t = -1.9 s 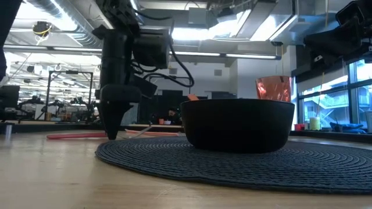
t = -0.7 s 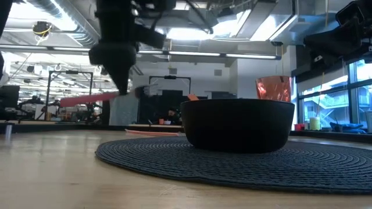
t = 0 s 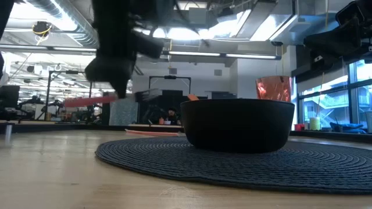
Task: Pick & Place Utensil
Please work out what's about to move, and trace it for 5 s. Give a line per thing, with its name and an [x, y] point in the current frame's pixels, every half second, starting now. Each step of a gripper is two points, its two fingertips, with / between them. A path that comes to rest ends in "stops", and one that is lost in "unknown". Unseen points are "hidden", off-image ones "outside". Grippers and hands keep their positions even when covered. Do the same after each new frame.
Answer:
red-handled fork: [112, 99] [105, 104] [109, 103] [157, 55] [216, 59] [225, 57] [224, 53] [219, 44] [176, 40] [132, 45] [167, 52]
robot's left gripper: [123, 98]/[123, 98] [115, 104]/[115, 104] [118, 104]/[118, 104] [164, 53]/[164, 53] [220, 55]/[220, 56] [216, 49]/[216, 49] [211, 55]/[211, 56] [219, 44]/[219, 44] [180, 5]/[180, 5] [133, 50]/[133, 50] [182, 51]/[182, 51]

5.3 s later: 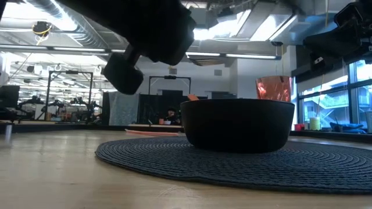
red-handled fork: [186, 59] hidden hidden hidden hidden hidden [221, 116] stops
robot's left gripper: [184, 50]/[184, 51] [189, 76]/[189, 76] [190, 83]/[190, 84] [194, 96]/[193, 96] [194, 96]/[194, 97] [199, 90]/[191, 97] [185, 35]/[179, 45] [110, 30]/[110, 30] [123, 25]/[123, 25] outside [102, 11]/[102, 11]

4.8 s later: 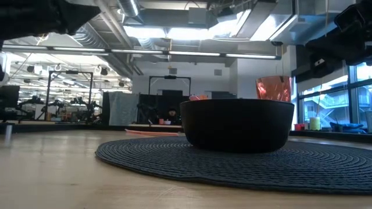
robot's left gripper: [101, 10]/[101, 10] [108, 50]/[108, 49] [109, 47]/[109, 47] [109, 49]/[109, 49] [109, 38]/[109, 38] [109, 37]/[109, 37] [109, 38]/[109, 38] [109, 40]/[109, 40] stops
robot's right gripper: [302, 48]/[300, 50] [298, 40]/[297, 42] [293, 33]/[293, 34] [291, 44]/[290, 45] [290, 46]/[290, 47] [291, 26]/[291, 27] [274, 21]/[274, 21] [267, 42]/[266, 44] [288, 60]/[280, 64] [280, 72]/[273, 75] [274, 90]/[269, 92]

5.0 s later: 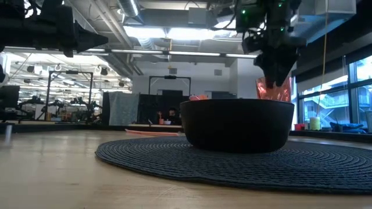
translucent pink cup: [274, 107] [277, 82] [280, 58] [295, 51] [312, 40] [319, 27] [306, 32] [301, 58] [307, 77] [295, 89] [291, 92]
robot's right gripper: [274, 90]/[269, 92] [271, 95]/[270, 95] [270, 45]/[270, 45] [310, 20]/[310, 21] [329, 23]/[328, 24] outside/[351, 1] [325, 12]/[325, 13] [308, 35]/[307, 36] [312, 54]/[311, 54] [297, 67]/[296, 68] [292, 69]/[291, 70]

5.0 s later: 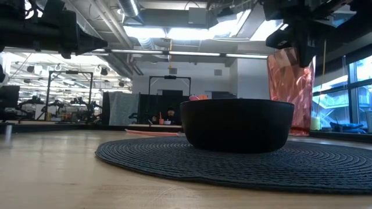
translucent pink cup: [291, 92] [287, 99] stops
robot's left gripper: [108, 45]/[108, 45] [108, 45]/[108, 45] [108, 45]/[108, 45] [108, 45]/[108, 45] [108, 45]/[109, 45] [109, 46]/[109, 46] [108, 47]/[108, 47] [110, 58]/[110, 58] [146, 66]/[146, 66] [143, 119]/[142, 121] [148, 111]/[146, 116]
robot's right gripper: [292, 69]/[291, 70] [285, 82]/[284, 82] [290, 81]/[285, 84] [266, 5]/[258, 14] outside outside [296, 21]/[296, 21] [297, 30]/[297, 30] stops

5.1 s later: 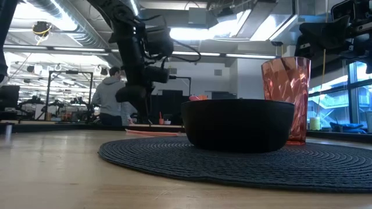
pink straw: [157, 134] [157, 134] [157, 134] [147, 133] [151, 116] [157, 40] [143, 23] [125, 33] [126, 36] [137, 21] [219, 7]
robot's left gripper: [150, 114]/[147, 118] [155, 123]/[150, 126] [159, 138]/[153, 140] [155, 140]/[153, 141] [162, 121]/[162, 121] [183, 29]/[183, 29] outside [126, 11]/[126, 11] [123, 19]/[123, 19] outside outside
robot's right gripper: [296, 29]/[296, 29] [296, 30]/[296, 30] [296, 30]/[295, 31] [296, 30]/[296, 31] [296, 30]/[296, 31] [296, 30]/[296, 30] [296, 31]/[295, 31] [296, 31]/[295, 32] [295, 34]/[294, 34] [292, 36]/[292, 36] [292, 36]/[292, 37]

